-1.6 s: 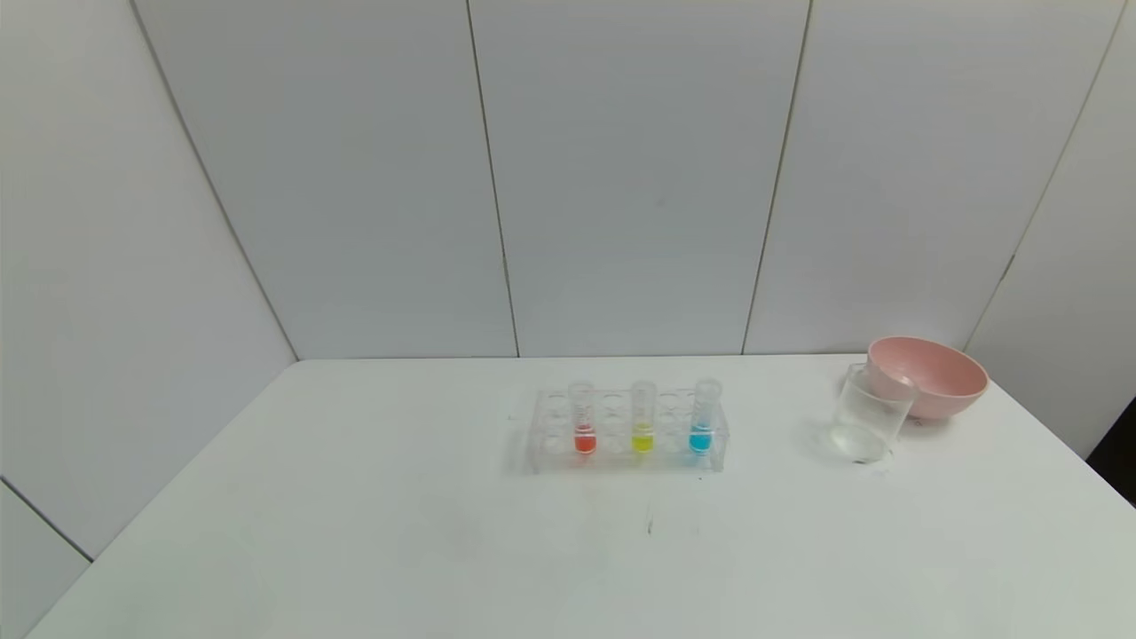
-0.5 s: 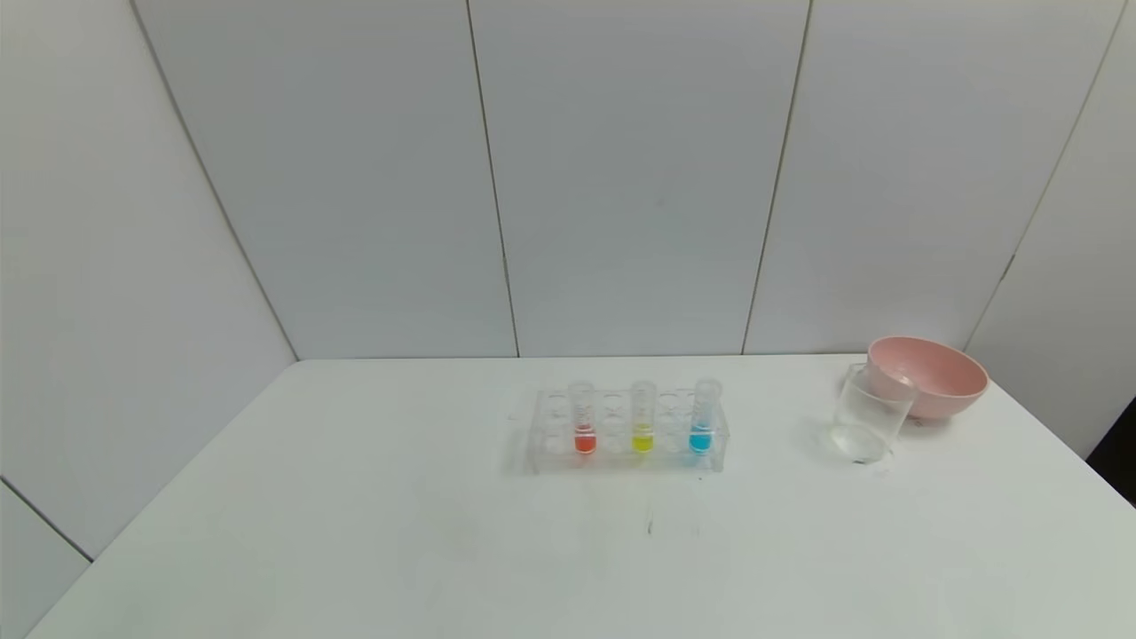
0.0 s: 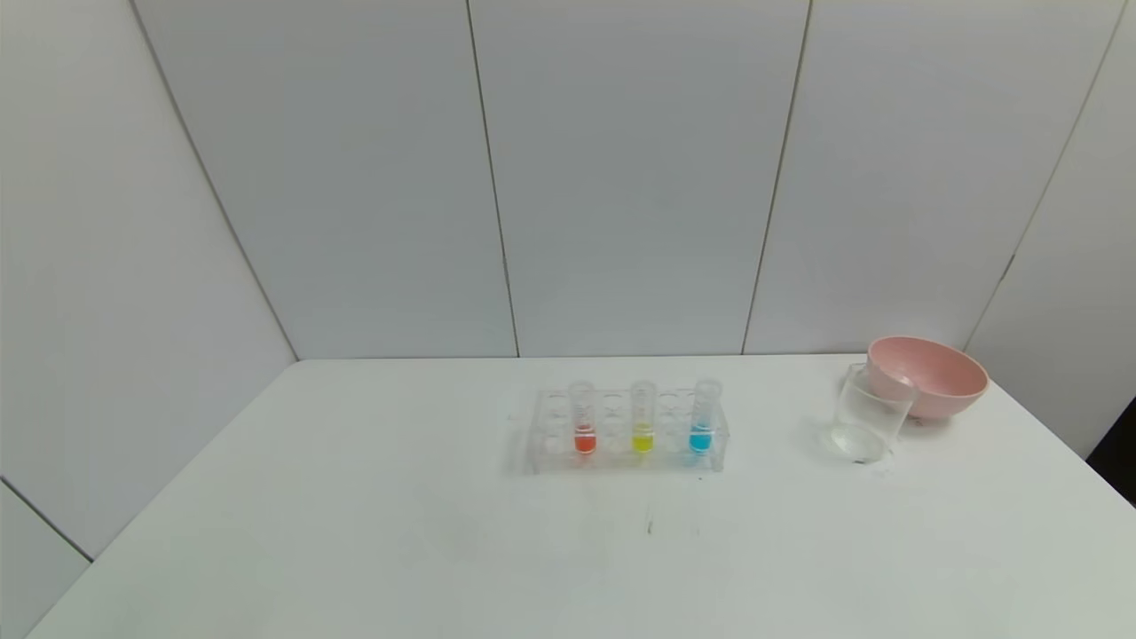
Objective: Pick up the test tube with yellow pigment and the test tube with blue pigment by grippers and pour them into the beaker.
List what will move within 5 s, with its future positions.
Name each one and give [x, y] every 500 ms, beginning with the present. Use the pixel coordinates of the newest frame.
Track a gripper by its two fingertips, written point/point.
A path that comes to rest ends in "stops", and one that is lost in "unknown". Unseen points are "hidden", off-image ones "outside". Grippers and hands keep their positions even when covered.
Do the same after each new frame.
robot's right gripper: outside outside [1077, 445]/outside [936, 387]/[1030, 390] [779, 414]/[868, 413] [635, 440]/[726, 428] [609, 465]/[698, 449] [607, 447]/[692, 435] [603, 412]/[681, 403] [602, 400]/[674, 393] [600, 391]/[669, 384]

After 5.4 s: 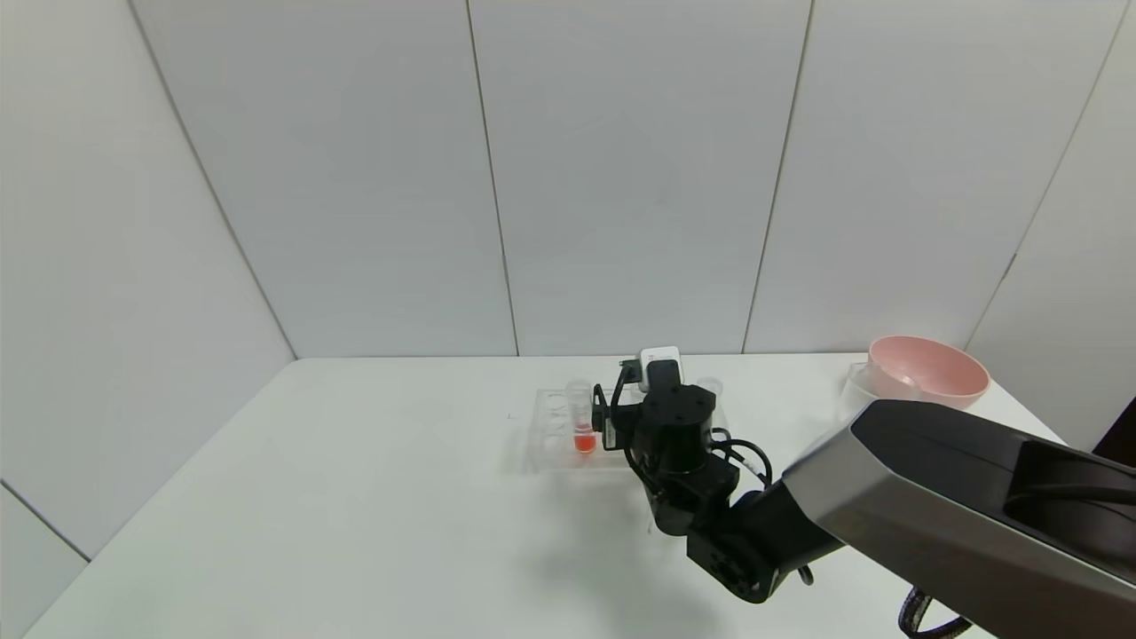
robot's right gripper: [602, 388]/[669, 382] [606, 387]/[672, 382] [612, 385]/[678, 380] [622, 382]/[687, 378] [624, 382]/[689, 380] [623, 383]/[688, 381] [621, 382]/[686, 381] [611, 385]/[678, 383] [617, 388]/[668, 386] [631, 386]/[655, 385] [633, 359]/[658, 357]

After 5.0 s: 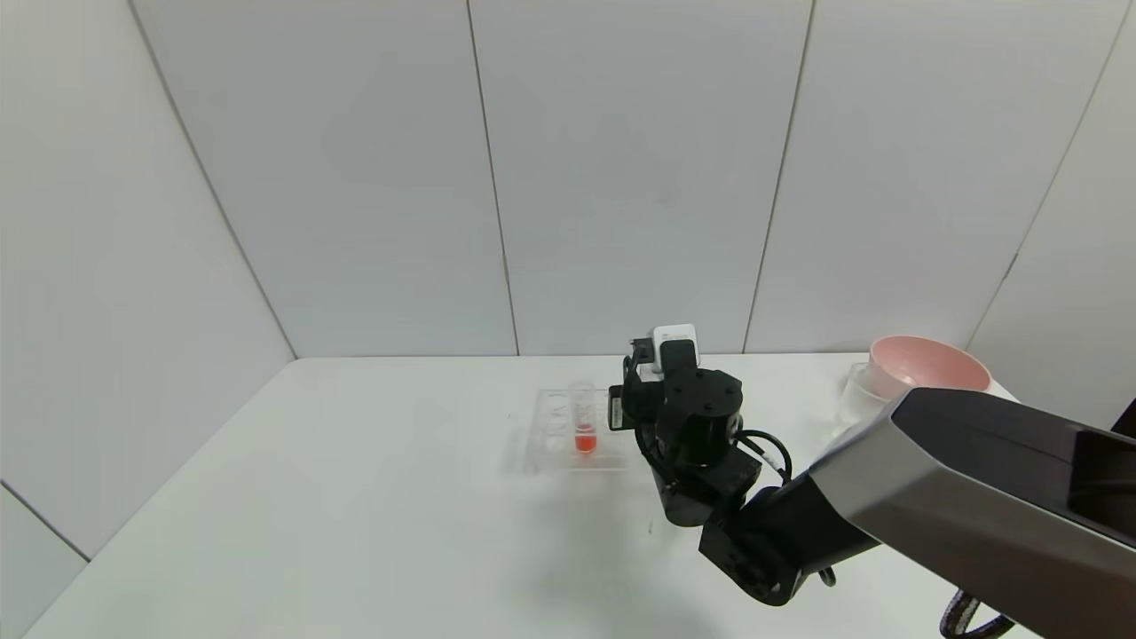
test tube with yellow pigment: hidden hidden hidden hidden [785, 376] [862, 357] [966, 332] [1014, 315] [990, 319] [983, 324] [997, 330]
robot's right gripper: [633, 359]/[658, 357] [635, 339]/[661, 337] [635, 340]/[661, 338] [642, 346]/[668, 340] [716, 350]/[738, 341] [840, 336]/[855, 328] [949, 318]/[959, 310] [966, 297]/[977, 289] [940, 312]/[954, 302] [929, 315]/[943, 300] [943, 331]/[955, 313]

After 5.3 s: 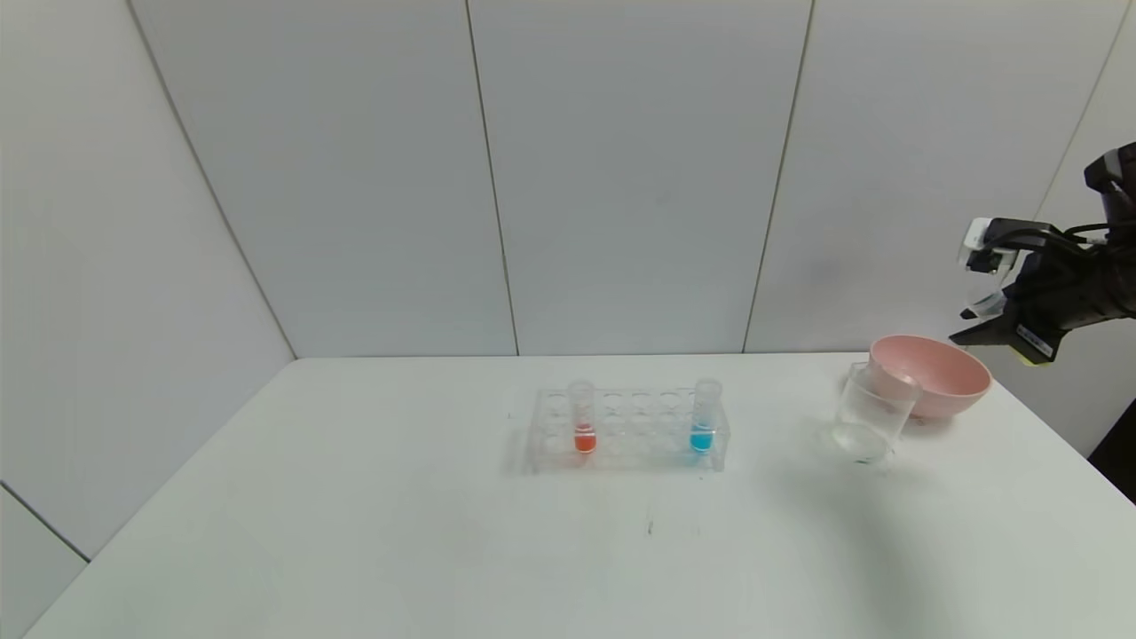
test tube with yellow pigment: [1006, 334] [1000, 332] [991, 338] [992, 345] [988, 348] [982, 351] [982, 353] [992, 351] [991, 345] [990, 339] [963, 339]
robot's right gripper: [957, 340]/[966, 320] [952, 348]/[957, 326] [941, 354]/[945, 332] [955, 370]/[957, 347] [949, 373]/[950, 351] [949, 376]/[949, 352] [953, 379]/[952, 356] [963, 377]/[960, 353] [965, 372]/[960, 348] [964, 368]/[959, 343] [920, 359]/[924, 338]

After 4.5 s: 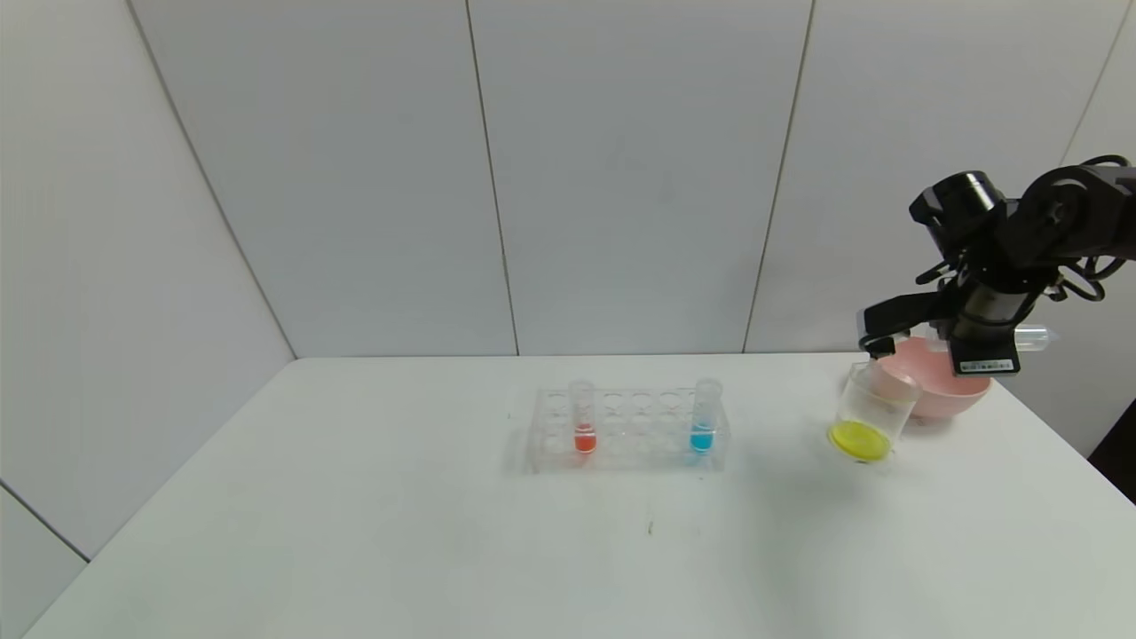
test tube with yellow pigment: [990, 339] [961, 339] [1001, 346] [1046, 354] [1092, 362] [1055, 348] [982, 321] [943, 337] [920, 367] [915, 378] hidden
robot's right gripper: [964, 367]/[959, 343] [917, 357]/[921, 337] [931, 301]/[945, 295] [955, 270]/[974, 267] [1043, 334]/[1067, 332] [1017, 323]/[1040, 323] [954, 299]/[976, 299] [919, 305]/[941, 305] [903, 305]/[950, 305] [892, 285]/[953, 285] [822, 314]/[896, 315]

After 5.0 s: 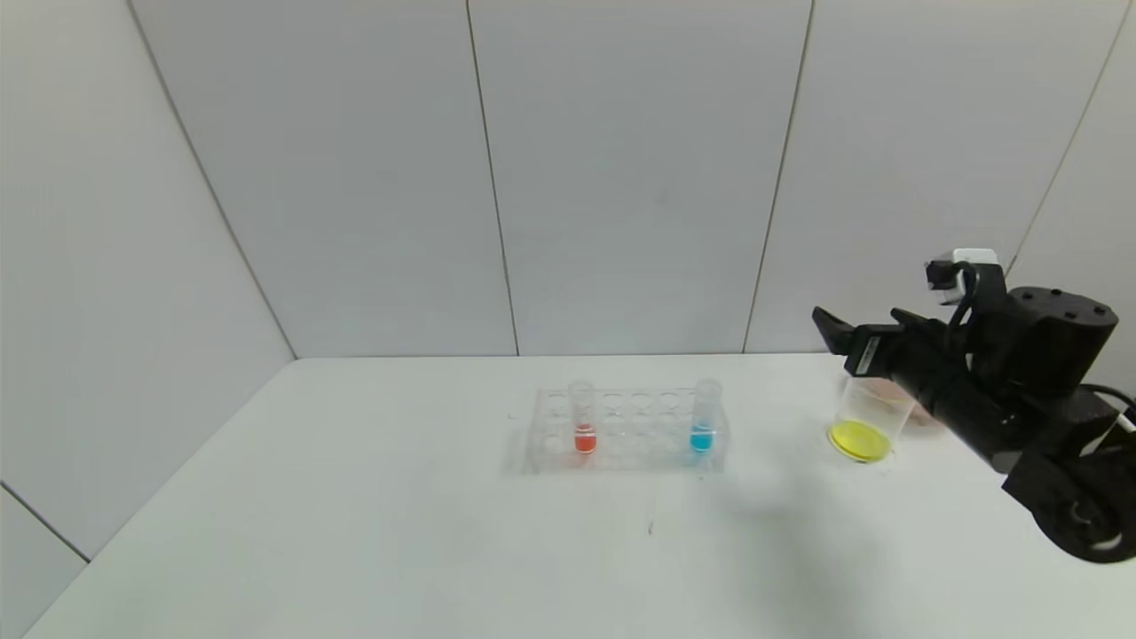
robot's right gripper: [822, 314]/[896, 315] [773, 396]/[865, 394] [718, 463]/[827, 459] [694, 511]/[802, 500] [690, 499]/[794, 492] [680, 456]/[771, 452] [669, 420]/[751, 413] [670, 402]/[747, 395] [666, 392]/[740, 385] [670, 387]/[743, 382] [669, 383]/[742, 378]

